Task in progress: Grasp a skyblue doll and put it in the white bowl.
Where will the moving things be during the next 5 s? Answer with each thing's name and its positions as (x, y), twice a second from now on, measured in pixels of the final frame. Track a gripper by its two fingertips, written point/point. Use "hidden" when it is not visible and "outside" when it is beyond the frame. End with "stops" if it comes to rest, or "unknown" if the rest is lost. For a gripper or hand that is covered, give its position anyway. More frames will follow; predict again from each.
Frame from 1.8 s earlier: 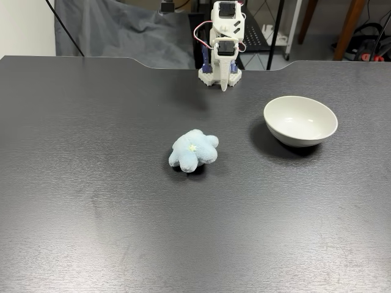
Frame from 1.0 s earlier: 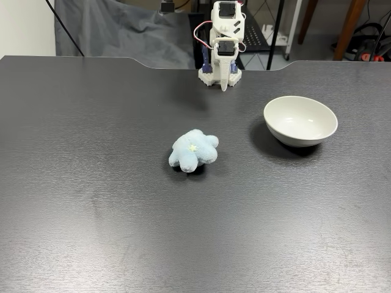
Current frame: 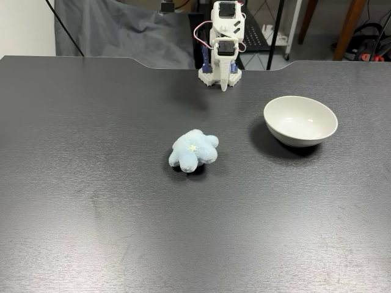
gripper: (223, 91)/(223, 91) (223, 91)/(223, 91) (223, 91)/(223, 91) (223, 91)/(223, 91) (229, 59)/(229, 59) outside (232, 11)/(232, 10) (234, 23)/(234, 23) (192, 46)/(192, 46) (184, 74)/(184, 74) (176, 77)/(176, 78)

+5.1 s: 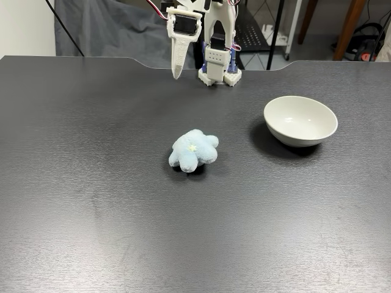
sky-blue plush doll: (194, 151) (194, 151) (194, 151) (194, 151) (194, 151) (194, 151) (192, 147) (190, 153) (184, 147) (183, 80) (242, 41)
gripper: (174, 77)/(176, 80) (175, 72)/(193, 83) (177, 111)/(193, 136) (188, 123)/(209, 149) (189, 128)/(211, 154) (182, 131)/(199, 159) (184, 137)/(202, 166) (179, 147)/(193, 170) (177, 147)/(182, 155) (175, 99)/(179, 103) (221, 47)/(230, 44)

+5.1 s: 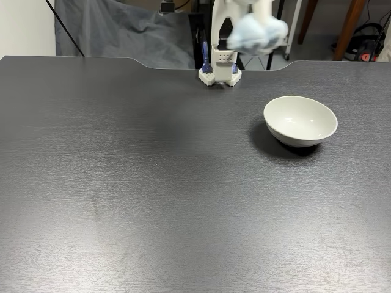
sky-blue plush doll: (257, 34) (310, 49) (309, 68) (307, 88) (305, 107) (304, 113) (302, 118) stops
gripper: (243, 47)/(254, 45) (298, 59)/(311, 57) (287, 97)/(297, 101) (296, 97)/(307, 100) (290, 97)/(322, 109) (288, 91)/(330, 104) (266, 28)/(304, 6) (232, 11)/(233, 10) (223, 27)/(223, 27) (220, 76)/(220, 76) (219, 91)/(219, 91)

